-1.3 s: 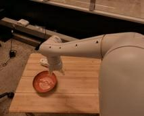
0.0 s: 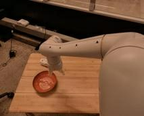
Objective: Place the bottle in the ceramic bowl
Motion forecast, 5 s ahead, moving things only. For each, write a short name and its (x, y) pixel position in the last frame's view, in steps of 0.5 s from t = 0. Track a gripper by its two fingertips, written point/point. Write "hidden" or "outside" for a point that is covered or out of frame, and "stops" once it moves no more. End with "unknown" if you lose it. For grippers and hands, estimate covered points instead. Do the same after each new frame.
robot gripper: (51, 75)/(64, 74) (51, 75)/(64, 74) (51, 75)/(64, 74) (51, 75)/(64, 74) (51, 74)/(64, 73) (50, 70)/(62, 67) (50, 66)/(60, 62) (49, 65)/(58, 60) (48, 65)/(58, 60) (47, 66)/(57, 61) (46, 67)/(55, 62)

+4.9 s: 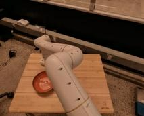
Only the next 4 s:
clear plastic bottle with white cap: (50, 64) (49, 64) (49, 61) (47, 66) (46, 71) (45, 77) (44, 79) (45, 82) (45, 82)
robot gripper: (46, 67)/(56, 62) (46, 67)/(52, 63) (46, 64)/(51, 59) (45, 69)/(50, 64) (44, 74)/(49, 69) (43, 80)/(49, 75) (42, 82)/(48, 77) (41, 84)/(51, 76) (40, 82)/(54, 72)

